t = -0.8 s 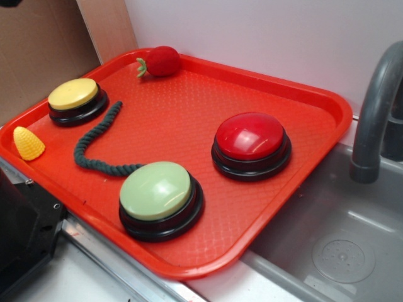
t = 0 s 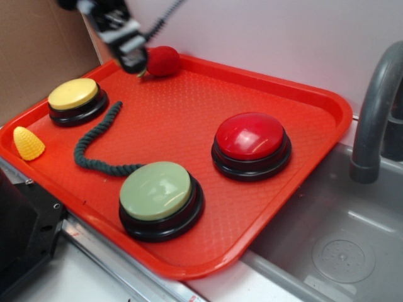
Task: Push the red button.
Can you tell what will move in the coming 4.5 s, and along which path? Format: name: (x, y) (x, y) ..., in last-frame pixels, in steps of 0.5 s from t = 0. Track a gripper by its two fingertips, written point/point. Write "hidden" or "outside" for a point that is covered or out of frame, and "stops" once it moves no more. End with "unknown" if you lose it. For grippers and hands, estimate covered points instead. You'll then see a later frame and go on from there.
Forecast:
robot's right gripper: (113, 42)/(134, 64) (153, 56)/(172, 80) (203, 80)/(217, 113) (248, 103)/(262, 135) (258, 107)/(272, 139) (263, 115)/(275, 150) (258, 80)/(271, 115) (246, 63)/(263, 96) (221, 57)/(240, 87) (195, 36)/(220, 63)

